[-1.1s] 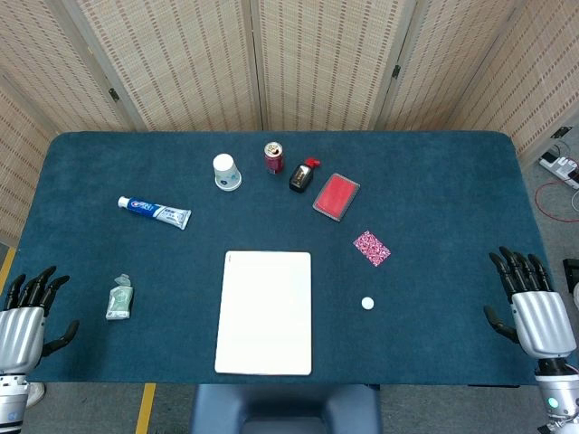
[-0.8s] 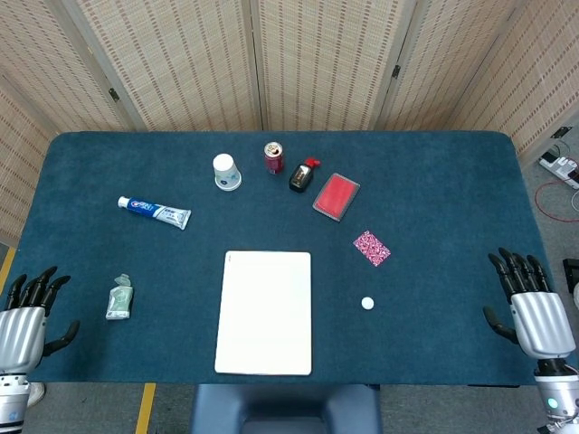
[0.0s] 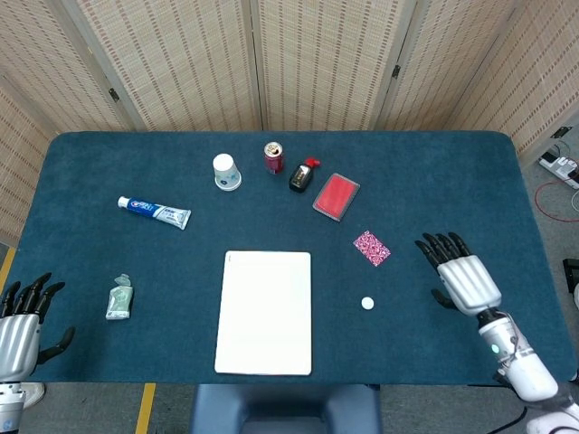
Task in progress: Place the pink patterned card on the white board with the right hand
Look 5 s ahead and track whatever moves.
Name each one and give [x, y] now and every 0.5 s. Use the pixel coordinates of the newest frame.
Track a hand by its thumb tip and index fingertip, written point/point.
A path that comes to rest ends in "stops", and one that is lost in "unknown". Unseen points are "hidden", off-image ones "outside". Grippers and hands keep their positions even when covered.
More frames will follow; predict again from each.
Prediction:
pink patterned card: [372, 248] [372, 248] [372, 248] [372, 248] [372, 248] [372, 248] [372, 248] [373, 248] [378, 249] [364, 257] [311, 278]
left robot hand: [72, 327]/[64, 283] [71, 331]/[64, 288] [70, 335]/[61, 292] [67, 337]/[58, 294] [66, 338]/[56, 296] [65, 339]/[56, 298] stops
right robot hand: [432, 290]/[415, 241] [399, 276]/[375, 230] [385, 265]/[365, 231] [376, 258]/[358, 232] [372, 254]/[358, 232] [371, 251]/[358, 232] [371, 251]/[359, 232] [372, 250]/[361, 231] [373, 248]/[364, 228] [358, 254]/[346, 239] [305, 278]/[291, 263]

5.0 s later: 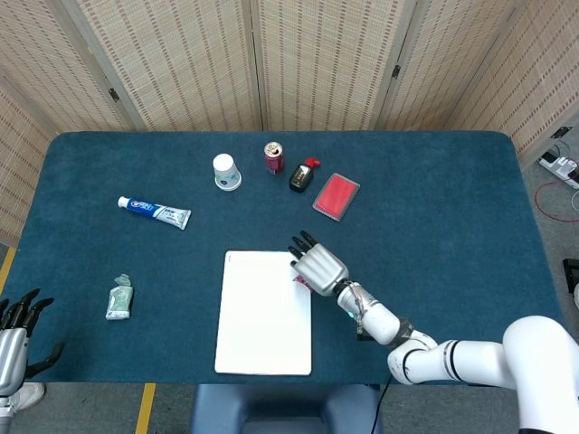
pink patterned card: [311, 278] [284, 286] stops
small white round magnet: hidden [367, 303] [367, 303] [367, 303] [367, 303] [367, 303] [366, 303] [364, 302] [325, 293] [295, 288] [290, 287]
right robot hand: [305, 278]/[291, 263] [282, 281]/[264, 265] [313, 278]/[296, 262] [352, 289]/[341, 276] [364, 299]/[354, 286] [365, 301]/[354, 288] [364, 301]/[354, 287] [361, 300]/[351, 286] [322, 291]/[312, 278] [292, 286]/[281, 271] [288, 284]/[275, 268]

